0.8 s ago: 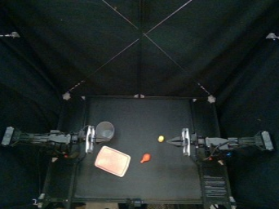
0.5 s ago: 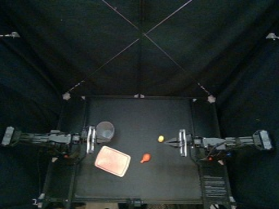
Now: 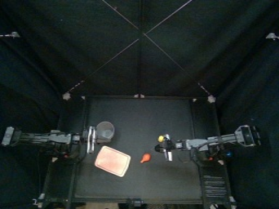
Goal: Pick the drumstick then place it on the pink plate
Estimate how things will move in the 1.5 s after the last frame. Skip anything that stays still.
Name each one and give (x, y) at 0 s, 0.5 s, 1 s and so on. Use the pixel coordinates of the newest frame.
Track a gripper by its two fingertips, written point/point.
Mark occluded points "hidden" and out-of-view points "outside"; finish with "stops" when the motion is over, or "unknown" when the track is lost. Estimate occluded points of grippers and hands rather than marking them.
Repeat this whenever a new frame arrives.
right gripper: (155, 147)/(156, 151) (147, 150)/(149, 157) (146, 152)/(147, 161) (146, 154)/(148, 163)

